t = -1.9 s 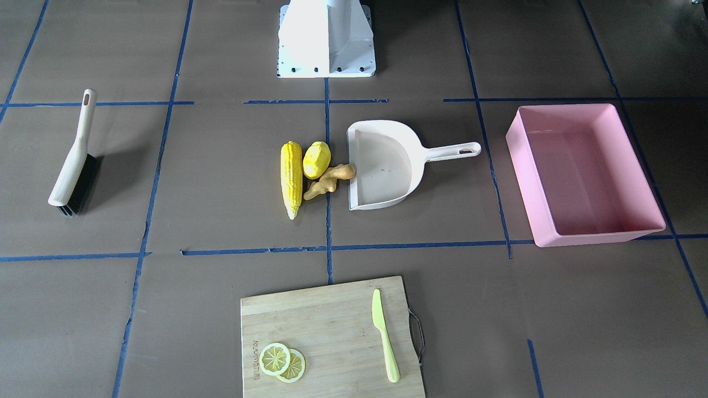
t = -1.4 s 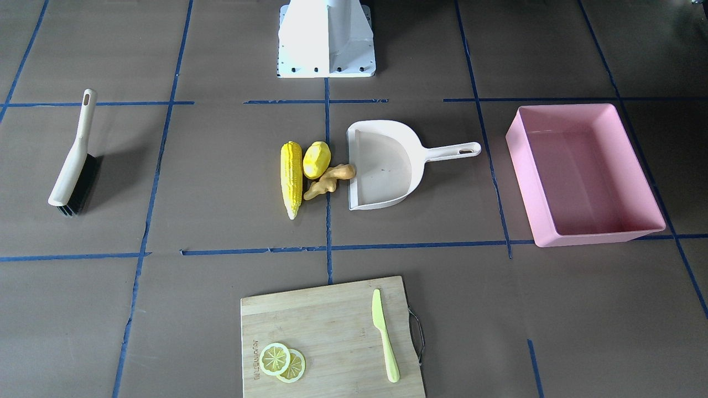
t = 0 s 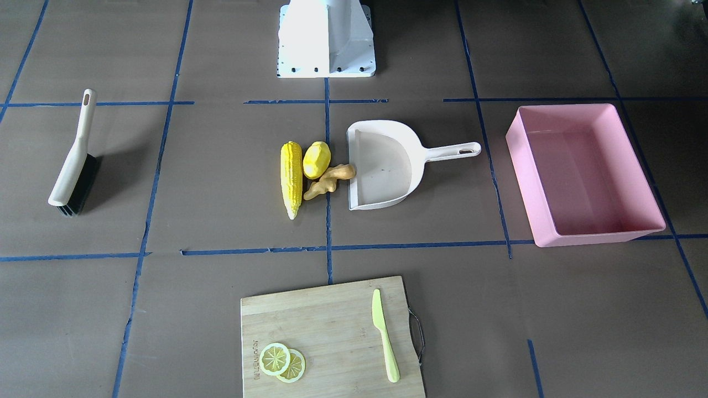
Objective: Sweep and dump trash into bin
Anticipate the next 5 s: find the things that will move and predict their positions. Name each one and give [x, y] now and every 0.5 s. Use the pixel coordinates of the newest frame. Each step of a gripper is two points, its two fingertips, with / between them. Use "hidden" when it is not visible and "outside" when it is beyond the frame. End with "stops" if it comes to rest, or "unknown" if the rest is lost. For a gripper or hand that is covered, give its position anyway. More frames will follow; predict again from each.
robot's left gripper: outside outside outside outside outside outside outside outside/[700, 155] outside/[661, 151] [625, 180]/[583, 149] [511, 173]/[483, 136]
robot's right gripper: outside [84, 127]/[42, 129] [110, 131]/[71, 131] [108, 133]/[72, 132] [101, 134]/[87, 134] [101, 133]/[90, 133] [105, 133]/[94, 133] stops

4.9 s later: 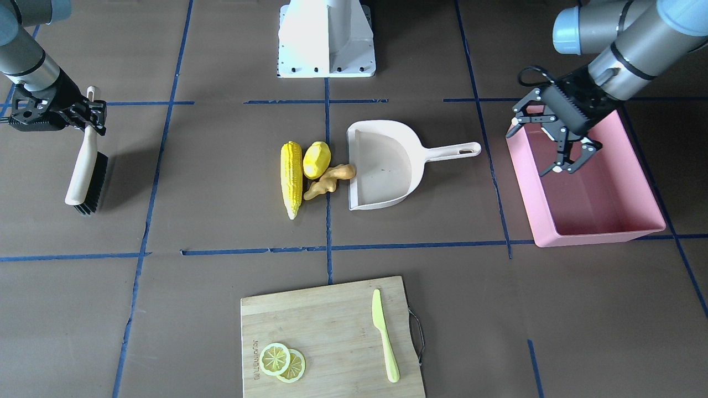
robot's left gripper: [538, 177]/[507, 141] [463, 165]/[442, 127] [455, 164]/[440, 128] [450, 168]/[439, 134] [447, 173]/[438, 139] [447, 180]/[438, 147] [437, 181]/[428, 149] [428, 177]/[420, 147] [421, 169]/[417, 157] [424, 171]/[420, 159] [427, 172]/[424, 160]

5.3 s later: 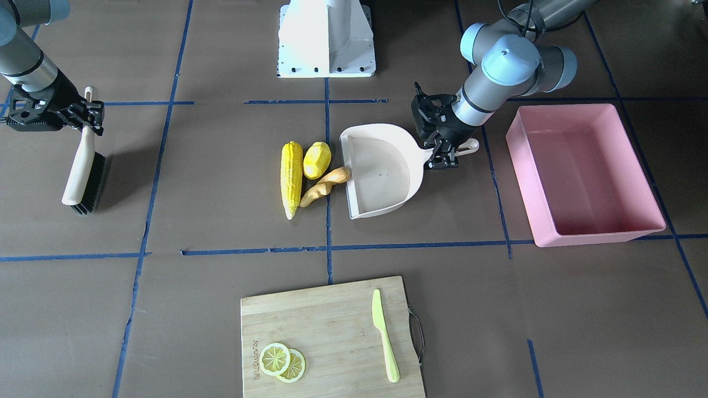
white brush with black bristles: [85, 166] [85, 166] [86, 166] [103, 162] [156, 149] [213, 137] [247, 132] [253, 138] [259, 144] [264, 150] [269, 153]
robot's right gripper: [105, 133]/[94, 133] [104, 133]/[94, 133] [106, 132]/[95, 133] [122, 129]/[111, 129] [179, 113]/[169, 113] [238, 102]/[228, 103] [268, 101]/[258, 101] [280, 103]/[270, 104] [279, 111]/[269, 112] [276, 119]/[266, 119] [282, 124]/[272, 124]

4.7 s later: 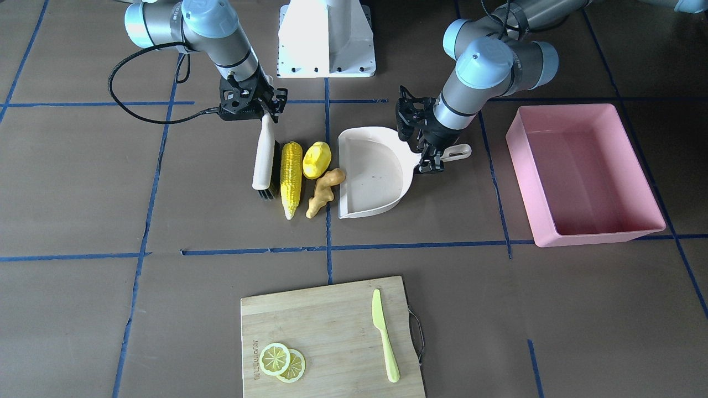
white brush with black bristles: [267, 153] [271, 153] [279, 153] [288, 152] [298, 152] [311, 152] [323, 153] [337, 153] [347, 152] [346, 149] [344, 147]
yellow corn cob: [291, 178] [293, 178] [299, 178] [308, 178] [318, 178] [332, 177] [347, 176] [359, 175] [368, 174] stops
yellow lemon-shaped toy: [316, 159] [318, 159] [324, 158] [332, 156] [341, 155] [358, 157] [374, 158] [387, 162] [395, 167] stops
tan ginger root: [325, 191] [325, 191] [328, 193] [332, 196] [337, 199] [351, 198] [365, 196] [374, 196] [379, 197] stops
robot's right gripper: [279, 121]/[269, 122] [284, 123]/[274, 124] [291, 123]/[281, 123] [301, 122]/[291, 123] [309, 121]/[299, 122] [321, 122]/[311, 123] [333, 122]/[324, 123] [347, 122]/[337, 123] [357, 123]/[347, 124] stops

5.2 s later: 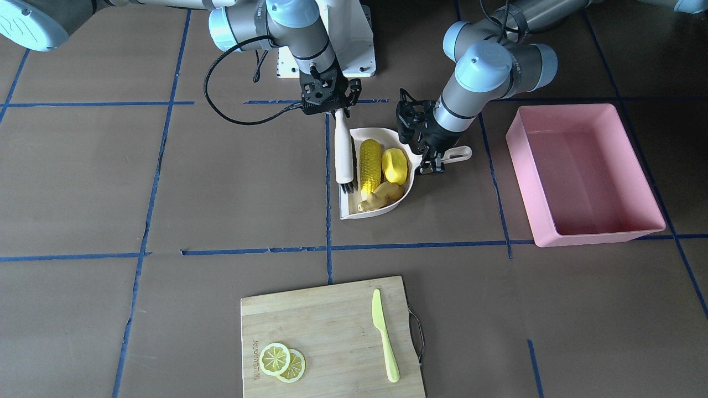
white brush with black bristles: [344, 146] [334, 142] [315, 143] [298, 146] [291, 151] [284, 157] stops
white dustpan: [383, 169] [383, 169] [383, 169] [382, 169] [378, 168] [375, 166] [410, 164] [462, 162] [543, 164] [617, 167] [629, 174]
yellow corn cob: [371, 169] [371, 169] [371, 169] [370, 169] [366, 168] [363, 166] [398, 165] [450, 165] [532, 167] [607, 170] [614, 175]
yellow lemon-shaped toy: [395, 167] [395, 167] [395, 167] [394, 166] [392, 163] [389, 160] [424, 157] [476, 155] [557, 157] [632, 159] [644, 165]
tan ginger root: [381, 197] [381, 197] [381, 197] [381, 196] [381, 195] [382, 193] [420, 192] [476, 191] [562, 194] [641, 197] [648, 202]
robot's left gripper: [415, 176]/[413, 164] [415, 177]/[414, 165] [416, 177]/[414, 165] [415, 177]/[413, 165] [411, 175]/[409, 163] [408, 171]/[404, 159] [434, 167]/[429, 155] [502, 168]/[497, 154] [592, 171]/[586, 158] [658, 169]/[650, 155] [695, 174]/[684, 162]
robot's right gripper: [353, 117]/[343, 119] [344, 114]/[334, 116] [325, 105]/[315, 107] [303, 116]/[292, 118] [293, 124]/[282, 126] [286, 128]/[275, 130] stops

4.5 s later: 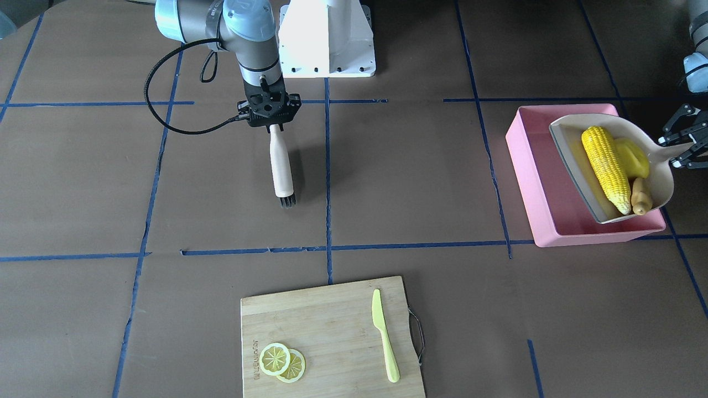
white dustpan: [616, 166] [628, 173] [640, 181] [652, 189] [655, 190] [656, 192] [662, 188] [671, 181] [680, 172] [691, 162] [654, 165]
yellow corn cob: [606, 169] [613, 174] [620, 179] [627, 184] [559, 162] [537, 155] [534, 154] [534, 154] [534, 154] [534, 154] hidden
yellow lemon-shaped toy: [631, 158] [643, 165] [655, 171] [667, 178] [665, 180] [660, 179] [660, 170] [663, 158] [632, 149] [591, 142] hidden
tan ginger root: [641, 197] [648, 201] [655, 206] [662, 211] [627, 184] [592, 168] [576, 177] [568, 194] [563, 201] [557, 205] hidden
robot's left gripper: [654, 169]/[646, 156] [693, 173]/[682, 161] [702, 186]/[691, 174] [707, 191]/[700, 180] outside/[704, 186] [707, 199]/[702, 188] outside outside outside outside outside

